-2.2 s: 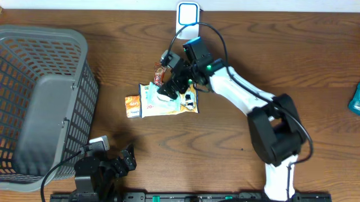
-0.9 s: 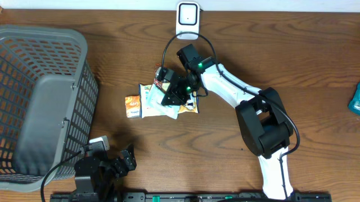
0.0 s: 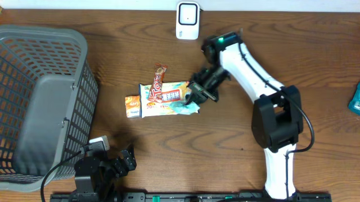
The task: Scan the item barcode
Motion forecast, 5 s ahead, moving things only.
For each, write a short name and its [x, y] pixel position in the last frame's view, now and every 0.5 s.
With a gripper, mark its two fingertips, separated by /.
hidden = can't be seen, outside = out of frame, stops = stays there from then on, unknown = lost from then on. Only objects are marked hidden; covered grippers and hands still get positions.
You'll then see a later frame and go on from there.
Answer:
light teal wipes packet: [184, 106] [183, 98] [186, 93] [188, 89] [191, 82] [194, 73] [194, 59] [188, 33] [193, 29] [245, 42] [335, 65]
robot's right gripper: [187, 108]/[187, 108] [185, 100]/[185, 100] [183, 95]/[183, 95] [191, 88]/[191, 88] [192, 90]/[192, 90] [199, 87]/[199, 87] [196, 56]/[196, 56] [192, 26]/[192, 26] [197, 17]/[197, 17] [248, 37]/[248, 37] [354, 68]/[354, 68]

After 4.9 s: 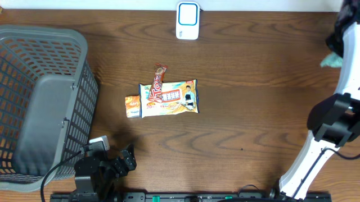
light teal wipes packet: [334, 59] [338, 89] [336, 95] stops
red candy bar: [157, 83] [157, 83] [157, 83] [157, 83] [157, 83] [162, 83] [172, 84] [168, 79] [165, 75] [170, 79] [188, 63]
large yellow wipes pack: [169, 99] [169, 99] [169, 99] [169, 99] [169, 99] [171, 100] [175, 105] stops
robot's right gripper: [350, 56]/[350, 56] outside [341, 28]/[357, 56] [193, 47]/[218, 53] [149, 78]/[167, 76] [162, 84]/[162, 84] [168, 87]/[168, 87] [164, 78]/[164, 78] [162, 75]/[162, 75] [167, 80]/[167, 80] [193, 55]/[193, 55]

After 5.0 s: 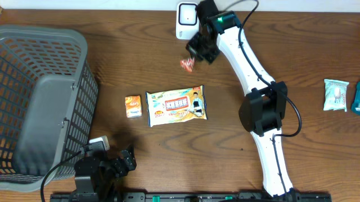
red candy bar: [188, 63] [192, 50] [196, 62] [196, 62] [195, 59] [193, 41] [191, 23] [191, 12] [223, 47] [299, 64] [315, 77]
robot's right gripper: [193, 55]/[193, 55] [196, 8]/[196, 8] [196, 10]/[205, 16] [197, 44]/[207, 52] [197, 55]/[206, 62] [199, 48]/[199, 48] [201, 9]/[201, 9] outside [237, 31]/[237, 31] [317, 58]/[319, 59] [322, 58]/[342, 77]

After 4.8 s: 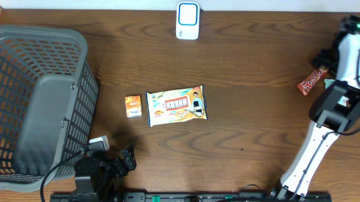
robot's right gripper: [320, 69]/[343, 84] [325, 17]/[345, 41] [291, 8]/[322, 26] [281, 12]/[313, 28] [237, 36]/[268, 48] [194, 85]/[221, 88] [176, 100]/[201, 93] [133, 108]/[149, 93] [126, 111]/[141, 100] [129, 107]/[141, 103] [133, 108]/[145, 107]

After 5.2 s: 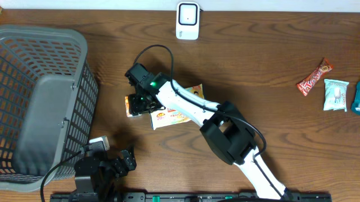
small orange tissue pack: [133, 107] [139, 111] [162, 108] [162, 109] [174, 124] [184, 137] [186, 142] [185, 138] [186, 110] [189, 67] [192, 24]
robot's right gripper: [131, 112]/[142, 110] [141, 123]/[141, 123] [167, 117]/[167, 117] [165, 118]/[165, 118] [172, 127]/[172, 127] [192, 152]/[192, 152] [191, 152]/[191, 152] [190, 150]/[190, 150] [184, 125]/[184, 125] [183, 74]/[183, 74] [198, 27]/[198, 27]

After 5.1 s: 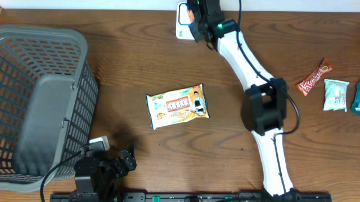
small orange tissue pack: [192, 15] hidden hidden hidden [310, 66] stops
robot's right gripper: [199, 22]/[199, 22] [204, 23]/[204, 23] [245, 36]/[245, 36] [304, 64]/[305, 64] [297, 56]/[322, 68] [248, 66]/[268, 89] [190, 98]/[208, 119] [167, 104]/[181, 126] [177, 113]/[177, 113] [193, 115]/[195, 114] [162, 109]/[186, 97]

